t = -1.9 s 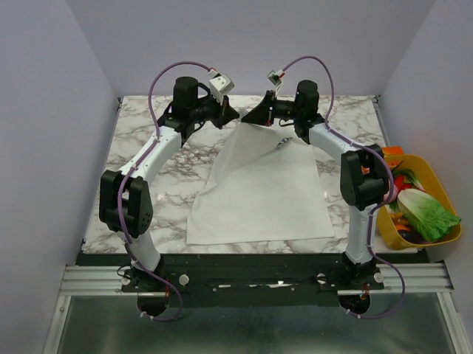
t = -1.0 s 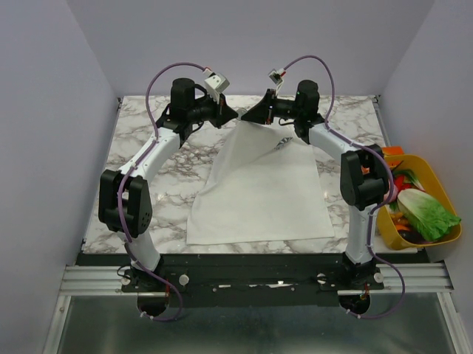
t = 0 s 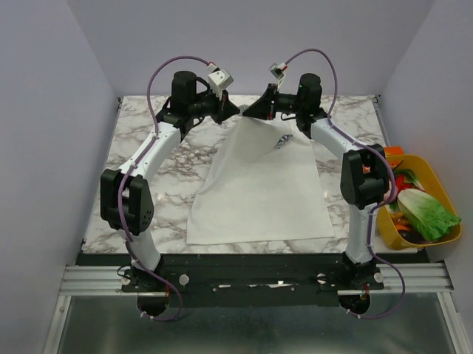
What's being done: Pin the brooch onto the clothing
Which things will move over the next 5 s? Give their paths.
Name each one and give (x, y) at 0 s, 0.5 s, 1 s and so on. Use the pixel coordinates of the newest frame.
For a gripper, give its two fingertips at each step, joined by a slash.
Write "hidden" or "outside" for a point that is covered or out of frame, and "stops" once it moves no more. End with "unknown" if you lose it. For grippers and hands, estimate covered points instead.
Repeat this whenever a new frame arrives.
small round brooch: (243, 109) (245, 110) (246, 112) (246, 112) (246, 111) (245, 111) (245, 111) (243, 113) (240, 114) (238, 112) (226, 112)
robot's left gripper: (240, 110)/(240, 110) (242, 110)/(242, 110) (242, 111)/(242, 111) (243, 112)/(243, 112) (243, 111)/(243, 111) (241, 112)/(241, 112) (241, 111)/(241, 111) (239, 113)/(239, 113) (236, 113)/(236, 113) (234, 111)/(234, 111) (221, 111)/(221, 111)

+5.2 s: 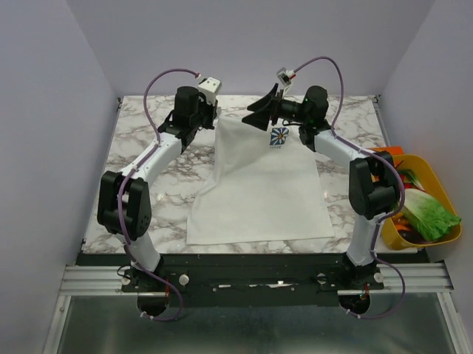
white printed T-shirt: (261, 183) (261, 183) (261, 183) (261, 183) (261, 183) (261, 183) (261, 183) (260, 183) (259, 173) (254, 166) (241, 183)
small round brooch: (218, 112) hidden hidden (218, 131) (218, 131) (218, 131) (218, 131) (218, 131) (217, 131) (217, 132) hidden
robot's left gripper: (216, 114)/(216, 114) (216, 130)/(225, 134) (198, 118)/(223, 125) (180, 161)/(204, 159) (181, 196)/(203, 190) (181, 219)/(202, 211) (184, 231)/(204, 223) (196, 232)/(196, 232) (197, 199)/(197, 199) (174, 148)/(174, 148) (159, 114)/(159, 114)
robot's right gripper: (242, 119)/(247, 109) (251, 133)/(263, 127) (273, 141)/(291, 142) (292, 166)/(313, 169) (305, 199)/(327, 208) (312, 215)/(334, 225) (318, 222)/(337, 233) (318, 227)/(320, 228) (312, 197)/(312, 197) (312, 161)/(312, 161) (319, 144)/(319, 144)

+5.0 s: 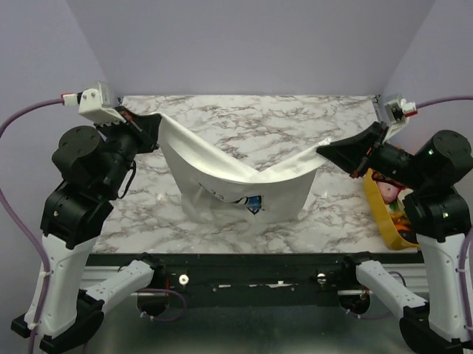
white printed T-shirt: (241, 183) (237, 170) (225, 75) (235, 87) (243, 153) (247, 163) (249, 172) (251, 175) stops
robot's left gripper: (159, 114)/(159, 114) (177, 97)/(177, 97) (139, 1)/(139, 1) (148, 80)/(148, 80) (188, 181)/(188, 181) (191, 213)/(191, 213) (193, 230)/(193, 230) (190, 239)/(194, 236) (180, 225)/(202, 215) (169, 166)/(191, 155) (171, 146)/(190, 136)
robot's right gripper: (319, 144)/(319, 144) (290, 93)/(290, 93) (295, 12)/(295, 12) (311, 41)/(311, 41) (297, 191)/(297, 191) (310, 217)/(310, 217) (322, 230)/(322, 230) (323, 233)/(323, 233) (313, 206)/(336, 216) (307, 145)/(329, 154) (297, 120)/(315, 125)

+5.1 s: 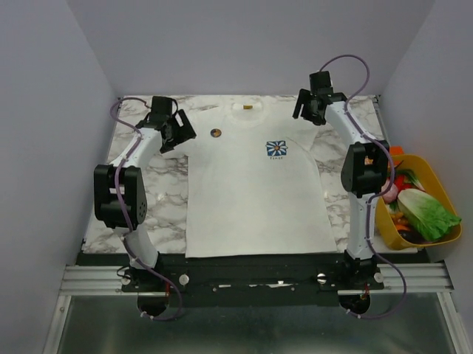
robot's left gripper: (174, 147)/(193, 137) (178, 155)/(198, 146) (179, 155)/(198, 147) (179, 159)/(199, 151) (181, 159)/(201, 152) (181, 160)/(201, 153) (179, 157)/(200, 150) (177, 154)/(198, 147) (173, 148)/(195, 141) (164, 125)/(187, 120) (156, 118)/(180, 114)
robot's right gripper: (296, 118)/(313, 122) (286, 133)/(299, 134) (292, 137)/(294, 137) (302, 135)/(302, 135) (332, 147)/(332, 147) (336, 153)/(338, 154) (331, 132)/(350, 145) (317, 128)/(338, 138) (297, 145)/(318, 147) (300, 132)/(322, 127) (304, 122)/(326, 116)

